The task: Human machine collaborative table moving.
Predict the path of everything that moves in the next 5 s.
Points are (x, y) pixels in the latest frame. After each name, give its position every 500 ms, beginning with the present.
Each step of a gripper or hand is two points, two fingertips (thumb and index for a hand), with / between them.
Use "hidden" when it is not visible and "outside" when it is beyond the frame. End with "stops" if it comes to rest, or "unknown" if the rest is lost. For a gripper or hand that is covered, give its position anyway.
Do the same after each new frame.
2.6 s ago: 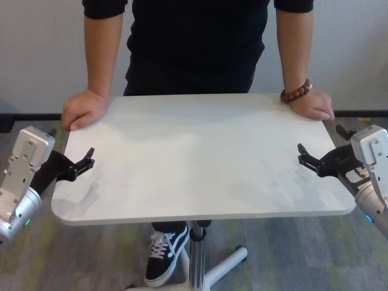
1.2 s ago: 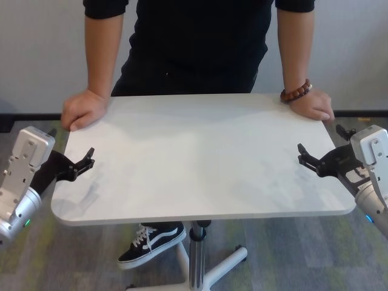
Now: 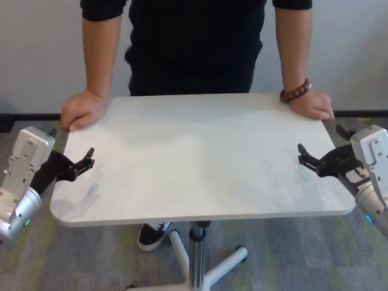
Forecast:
left gripper: (93, 149)/(55, 130) (93, 149)/(55, 130) (93, 149)/(55, 130) (92, 148)/(56, 130) (86, 145)/(62, 132) (81, 143)/(65, 135) (77, 142)/(68, 138) (76, 142)/(69, 138) (80, 142)/(67, 136) (86, 145)/(62, 132) (88, 146)/(59, 131)
right gripper: (299, 145)/(338, 126) (299, 145)/(338, 126) (299, 144)/(337, 126) (304, 142)/(332, 127) (310, 139)/(327, 130) (313, 138)/(325, 132) (316, 137)/(323, 134) (316, 138)/(324, 134) (310, 139)/(327, 130) (304, 141)/(332, 128) (302, 143)/(334, 127)
hand on the left: (72, 129)/(65, 129) (72, 129)/(66, 128) (73, 129)/(67, 128) (73, 128)/(67, 128) (73, 128)/(67, 127) (77, 120)/(70, 119) (82, 111)/(75, 109) (86, 105)/(78, 103) stops
hand on the right: (327, 116)/(332, 119) (328, 117)/(332, 119) (328, 118)/(332, 120) (329, 118)/(332, 119) (330, 118)/(333, 119) (302, 105)/(307, 108) (267, 89)/(274, 94) (253, 78)/(265, 85) (269, 75)/(291, 85) (236, 80)/(257, 93) (236, 79)/(258, 94)

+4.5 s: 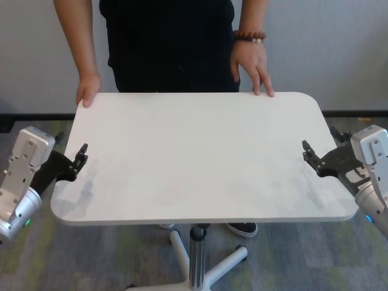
left gripper: (86, 145)/(62, 132) (88, 146)/(59, 131) (91, 148)/(57, 130) (92, 152)/(54, 131) (89, 167)/(53, 139) (77, 193)/(42, 160) (58, 232)/(27, 197) (57, 250)/(32, 214) (69, 249)/(47, 214) (77, 232)/(53, 198) (85, 229)/(62, 195)
right gripper: (304, 141)/(332, 128) (302, 143)/(334, 127) (301, 144)/(336, 126) (299, 148)/(337, 127) (295, 163)/(336, 137) (287, 187)/(325, 156) (279, 226)/(312, 189) (283, 250)/(313, 211) (284, 252)/(313, 215) (286, 253)/(311, 215) (290, 250)/(312, 211)
hand on the right: (236, 80)/(257, 93) (236, 79)/(258, 94) (235, 79)/(258, 94) (235, 78)/(259, 94) (237, 76)/(258, 94) (239, 75)/(258, 94) (238, 74)/(258, 94) (236, 73)/(258, 94) stops

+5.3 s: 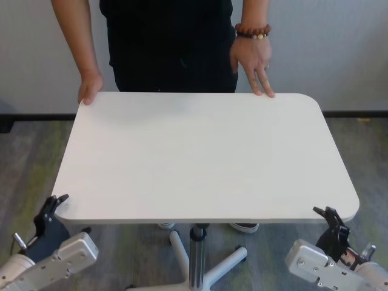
left gripper: (90, 229)/(68, 196) (93, 227)/(70, 194) (95, 222)/(75, 187) (102, 222)/(82, 188) (104, 221)/(84, 188) stops
right gripper: (292, 247)/(314, 209) (290, 238)/(312, 201) (290, 235)/(309, 199) (294, 233)/(312, 197) (296, 231)/(313, 196) (297, 229)/(314, 194) (296, 228)/(313, 192) (295, 227)/(312, 191) (293, 226)/(311, 190) (294, 226)/(311, 190) (296, 223)/(312, 187)
hand on the left: (87, 103)/(80, 102) (88, 104)/(79, 102) (89, 104)/(79, 102) (92, 105)/(75, 115) (94, 104)/(77, 121) (96, 104)/(80, 124) (127, 94)/(81, 124) (130, 92)/(81, 123) stops
hand on the right: (235, 72)/(259, 94) (234, 73)/(259, 94) (236, 73)/(259, 95) (242, 73)/(259, 92) (245, 74)/(259, 88) (247, 75)/(259, 84) (242, 79)/(259, 86) (243, 83)/(261, 89) (247, 84)/(265, 93) (270, 85)/(283, 98) (288, 94)/(303, 97)

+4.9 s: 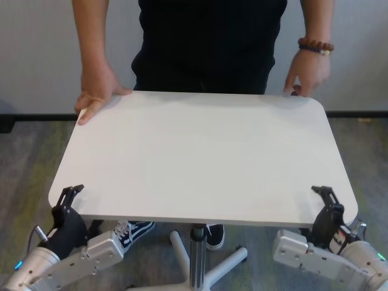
right gripper: (296, 224)/(312, 187) (296, 222)/(313, 186) (295, 224)/(312, 187) (290, 229)/(306, 192) (291, 229)/(306, 193) (291, 230)/(304, 194) (291, 230)/(304, 194) (291, 230)/(304, 194) (291, 230)/(304, 194) (291, 232)/(304, 195) (292, 228)/(305, 192)
hand on the right: (286, 92)/(301, 95) (293, 102)/(310, 103) (288, 105)/(307, 107) (287, 105)/(307, 107) (287, 105)/(307, 107) (287, 107)/(307, 107) (291, 110)/(307, 107) (295, 112)/(309, 108) (296, 113)/(309, 108) stops

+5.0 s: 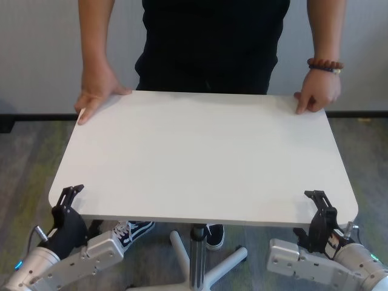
left gripper: (104, 219)/(84, 186) (104, 219)/(84, 186) (104, 219)/(84, 186) (104, 219)/(84, 186) (104, 219)/(84, 186) (103, 217)/(84, 187) (101, 213)/(86, 190) (98, 210)/(89, 193) stops
right gripper: (292, 228)/(305, 192) (293, 226)/(306, 190) (294, 225)/(306, 189) (293, 226)/(306, 189) (292, 227)/(306, 190) (293, 225)/(305, 192) (295, 221)/(304, 195) (297, 217)/(303, 199) stops
hand on the left: (130, 92)/(80, 124) (119, 102)/(76, 120) (118, 102)/(79, 114) (118, 102)/(80, 112) (118, 102)/(79, 112) (118, 102)/(79, 112) (118, 102)/(79, 112) (118, 102)/(79, 112) (112, 102)/(81, 109) (99, 102)/(85, 103) (90, 102)/(87, 99)
hand on the right: (298, 113)/(310, 108) (318, 109)/(326, 110) (305, 113)/(329, 117) (299, 114)/(330, 120) (299, 114)/(330, 121) (299, 114)/(330, 121) (299, 114)/(330, 121) (299, 114)/(330, 121) (303, 115)/(331, 121) (312, 117)/(331, 122) (317, 118)/(332, 122)

